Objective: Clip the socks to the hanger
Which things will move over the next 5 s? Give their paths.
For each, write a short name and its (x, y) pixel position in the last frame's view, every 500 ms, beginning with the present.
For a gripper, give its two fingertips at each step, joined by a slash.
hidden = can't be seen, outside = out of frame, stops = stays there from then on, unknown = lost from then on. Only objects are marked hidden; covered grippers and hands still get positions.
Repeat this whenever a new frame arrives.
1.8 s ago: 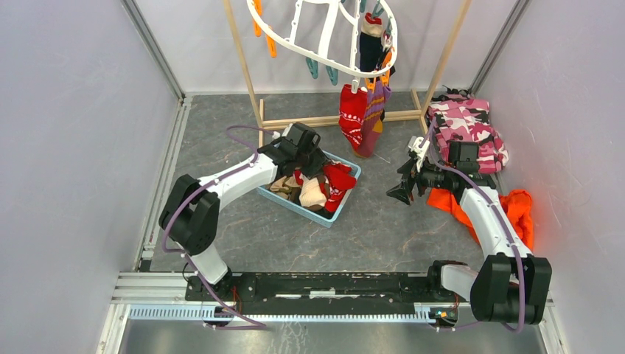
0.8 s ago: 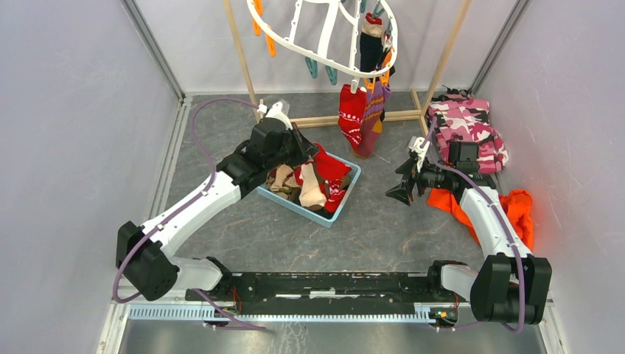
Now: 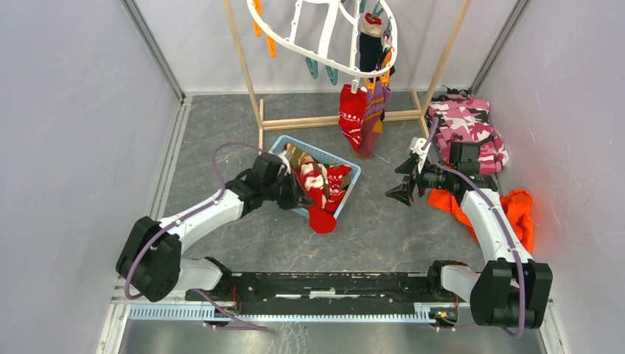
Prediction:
red sock with white pattern: (337, 183) (336, 188) (336, 188) (336, 188) (336, 188) (336, 188) (337, 187) (339, 176) (345, 172) (345, 168) (344, 164)
robot's left gripper: (312, 203)/(312, 203) (303, 207)/(312, 203) (295, 183)/(307, 181) (299, 180)/(310, 178) (321, 198)/(332, 198) (323, 209)/(330, 209) (332, 203)/(332, 203) (336, 173)/(336, 173) (345, 166)/(345, 166) (350, 159)/(350, 159) (344, 161)/(345, 160)
robot's right gripper: (386, 192)/(395, 171) (386, 192)/(395, 171) (386, 192)/(395, 171) (386, 193)/(394, 171) (386, 193)/(394, 171) (386, 193)/(394, 171) (386, 193)/(394, 171) (384, 197)/(391, 175) (367, 187)/(366, 159) (353, 177)/(353, 154) (354, 157)/(354, 157)

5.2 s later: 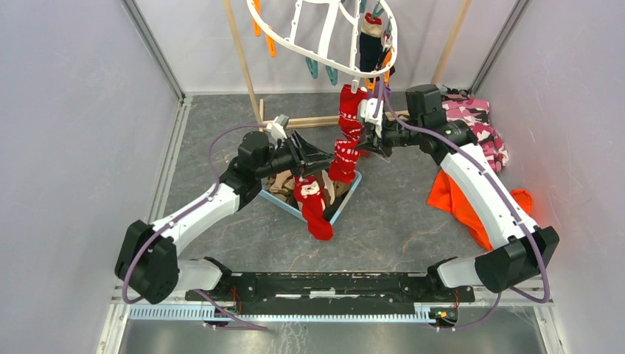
red sock with white pattern: (344, 161) (345, 145) (343, 152) (343, 160) (342, 169) (342, 171) (324, 135) (333, 202) (330, 197) (340, 183) (334, 189)
robot's left gripper: (330, 163)/(334, 157) (320, 181)/(321, 161) (330, 179)/(326, 156) (334, 176)/(331, 153) (335, 176)/(331, 153) (334, 162)/(334, 162) (333, 128)/(333, 128) (339, 173)/(339, 173) (348, 177)/(348, 177) (347, 180)/(347, 180) (342, 185)/(342, 185)
robot's right gripper: (354, 146)/(354, 146) (354, 133)/(354, 133) (351, 137)/(351, 137) (349, 146)/(349, 146) (350, 160)/(350, 160) (352, 165)/(352, 165) (367, 201)/(361, 180) (368, 190)/(366, 169) (358, 200)/(354, 178) (351, 193)/(347, 174) (350, 186)/(346, 173)

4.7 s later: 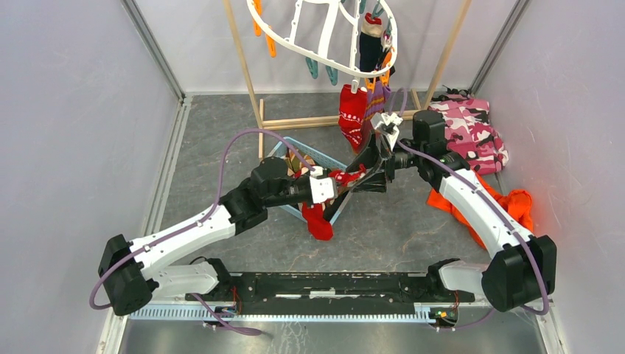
red sock with white pattern: (338, 184) (331, 194) (331, 194) (332, 192) (332, 195) (329, 197) (330, 196) (333, 194) (335, 186) (335, 178) (336, 173)
robot's left gripper: (344, 185)/(344, 185) (339, 181)/(339, 181) (337, 180)/(338, 183) (325, 170)/(340, 197) (345, 164)/(355, 188) (354, 177)/(356, 181) (354, 175)/(357, 182) (350, 175)/(350, 175) (335, 163)/(335, 163) (334, 156)/(334, 156) (331, 151)/(331, 151)
robot's right gripper: (351, 189)/(346, 171) (350, 184)/(347, 174) (351, 173)/(351, 173) (357, 177)/(357, 177) (358, 178)/(358, 178) (358, 178)/(358, 178) (358, 178)/(358, 178) (359, 184)/(357, 170) (355, 177)/(353, 155) (345, 164)/(343, 156) (343, 154)/(343, 154)

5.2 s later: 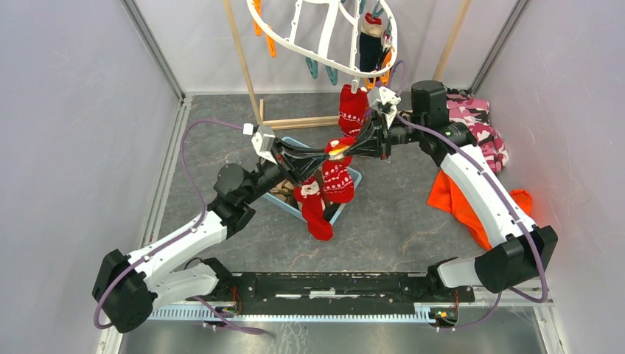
red sock with white pattern: (338, 171) (340, 175) (340, 175) (338, 175) (340, 173) (350, 159) (357, 151) (357, 152) (358, 153) (350, 161) (341, 172)
robot's left gripper: (325, 149)/(328, 152) (320, 139)/(334, 156) (338, 154)/(338, 155) (331, 156)/(331, 156) (329, 152)/(329, 152) (297, 128)/(311, 135) (302, 92)/(316, 91) (324, 88)/(336, 86) (319, 117)/(319, 117) (345, 140)/(345, 140) (348, 141)/(348, 141)
robot's right gripper: (344, 151)/(344, 151) (344, 157)/(344, 157) (344, 158)/(344, 158) (343, 163)/(341, 153) (341, 156)/(341, 156) (350, 138)/(350, 138) (355, 128)/(355, 128) (355, 130)/(355, 130) (359, 131)/(359, 131) (339, 143)/(339, 143) (333, 159)/(333, 159)

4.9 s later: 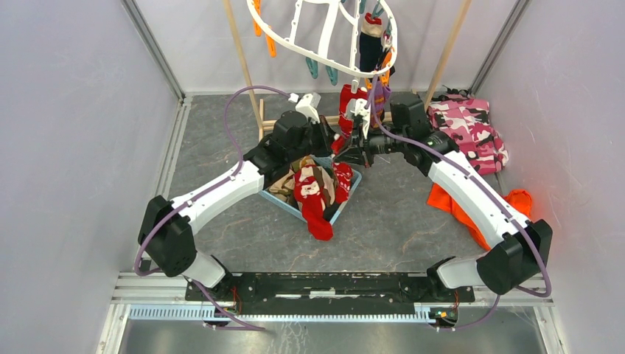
robot's left gripper: (347, 141)/(347, 141) (329, 137)/(332, 137) (315, 126)/(328, 127) (324, 90)/(339, 89) (327, 85)/(341, 85) (328, 74)/(339, 74) stops
robot's right gripper: (333, 158)/(333, 158) (341, 158)/(341, 158) (349, 152)/(349, 152) stops

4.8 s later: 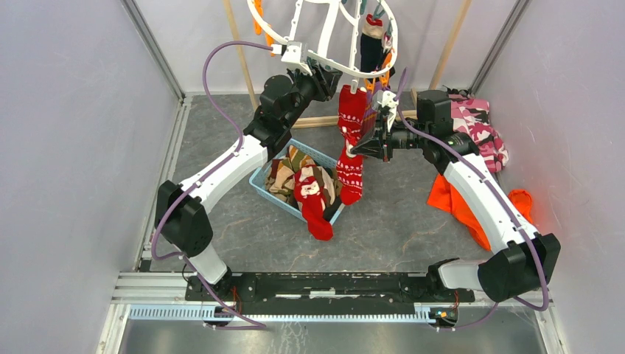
red sock with white pattern: (349, 171) (349, 171) (352, 153) (350, 139) (342, 138) (340, 131) (339, 127) (337, 123) (337, 121) (338, 120) (340, 117)
robot's left gripper: (330, 70)/(340, 71) (333, 70)/(338, 70) (334, 70)/(339, 71) (328, 73)/(334, 72) (328, 73)/(333, 73) (328, 74)/(333, 73) (328, 73)/(333, 73) (329, 74)/(334, 73) (326, 76)/(338, 73) (314, 76)/(334, 71) (311, 102)/(332, 103)
robot's right gripper: (351, 149)/(351, 149) (351, 149)/(351, 149) (353, 132)/(353, 132) (345, 117)/(345, 117) (334, 114)/(334, 114) (334, 106)/(334, 106) (333, 101)/(333, 101) (333, 93)/(333, 93) (333, 93)/(333, 93) (334, 98)/(338, 92) (359, 112)/(370, 96)

